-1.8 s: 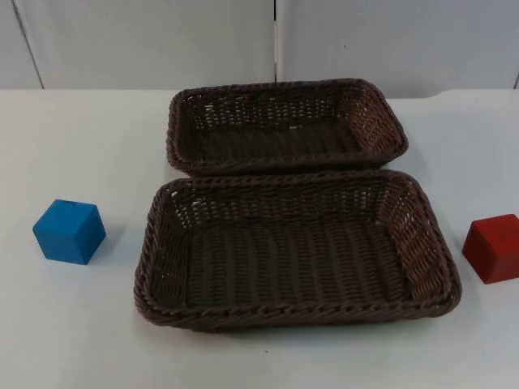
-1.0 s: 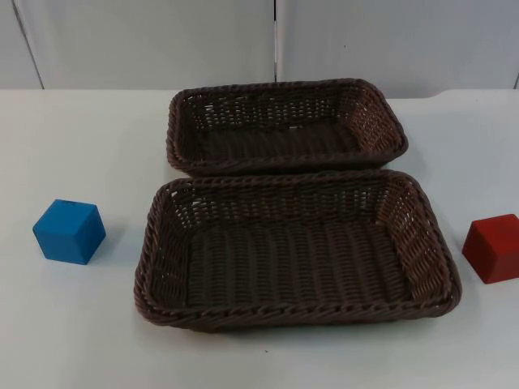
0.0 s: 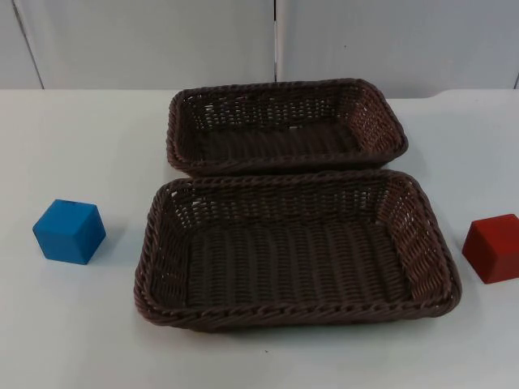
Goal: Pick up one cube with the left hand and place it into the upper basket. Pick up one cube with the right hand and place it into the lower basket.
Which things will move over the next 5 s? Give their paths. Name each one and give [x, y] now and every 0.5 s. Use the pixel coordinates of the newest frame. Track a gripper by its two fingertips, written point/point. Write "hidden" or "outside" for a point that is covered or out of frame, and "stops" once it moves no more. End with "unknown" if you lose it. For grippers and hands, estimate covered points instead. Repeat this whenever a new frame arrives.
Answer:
left gripper: outside outside outside outside outside [23, 123]/[0, 109] [51, 142]/[0, 126] [71, 161]/[4, 143] [87, 179]/[8, 159] [94, 205]/[16, 191] [100, 230]/[23, 221]

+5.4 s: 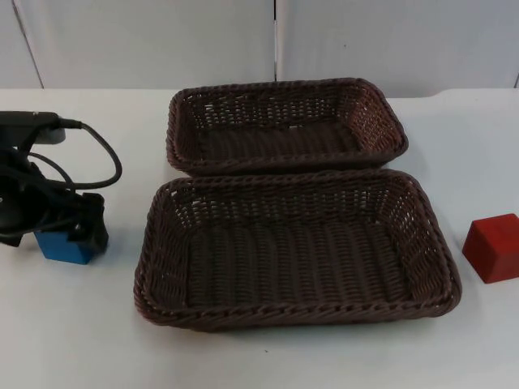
blue cube: [69, 232] [58, 233] [58, 191] [37, 97] [39, 80] [41, 64] [52, 45] [105, 23] [181, 28] [208, 49] [228, 76]
left gripper: [101, 246]/[24, 235] [82, 241]/[36, 229] [87, 200]/[34, 188] [68, 108]/[11, 95] [70, 90]/[13, 78] [73, 73]/[15, 61] [83, 53]/[25, 41] [134, 30]/[80, 18] [206, 36]/[157, 24] [230, 55]/[185, 45] [248, 81]/[206, 73]

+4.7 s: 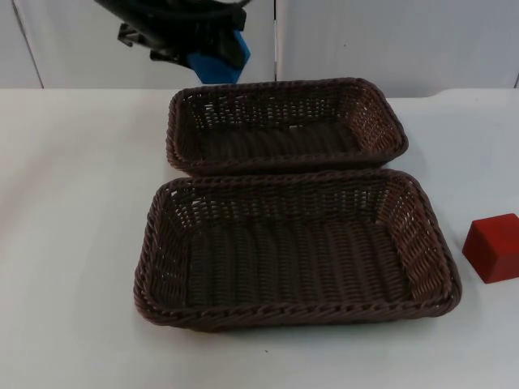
blue cube: [218, 57] [234, 89] [243, 122] [246, 132] [250, 126] stops
left gripper: [240, 63]/[195, 53] [253, 94]/[213, 86] [260, 125]/[222, 118] [263, 134]/[223, 128] [285, 92]/[219, 96] [236, 19]/[175, 16] outside outside outside outside outside

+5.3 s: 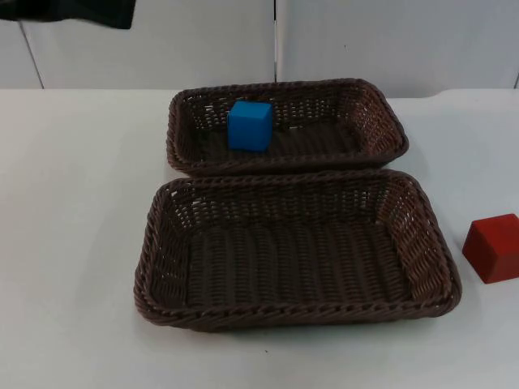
left gripper: [128, 23]/[32, 12] [106, 37]/[6, 30] [102, 69]/[0, 69] [96, 58]/[0, 58] stops
right gripper: outside outside outside outside outside outside outside outside outside [483, 214]/[517, 199] [473, 221]/[517, 206]

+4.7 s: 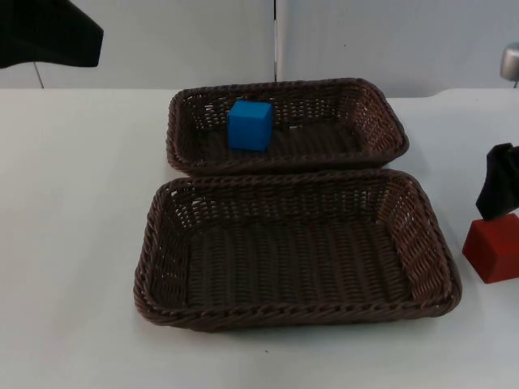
red cube: [497, 248] [497, 248] [501, 241] [505, 233] [507, 229] hidden hidden [497, 101] [423, 135] [401, 156] [326, 172]
right gripper: [483, 214]/[517, 199] [465, 226]/[517, 211] [471, 230]/[517, 215] [477, 234]/[517, 219] [481, 237]/[517, 222] outside outside [470, 113]/[517, 94] [395, 148]/[448, 126] [371, 169]/[426, 149] [294, 180]/[345, 162]

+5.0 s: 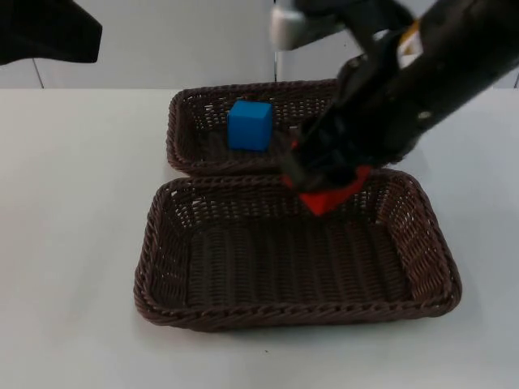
red cube: [326, 172] [282, 237] [283, 263] stops
right gripper: [294, 180]/[345, 162] [248, 248]/[298, 227] [252, 280]/[302, 254] [256, 282]/[304, 250] [258, 170]/[304, 142] [270, 42]/[345, 31] outside outside [461, 18]/[509, 2] [517, 12]/[517, 0] outside

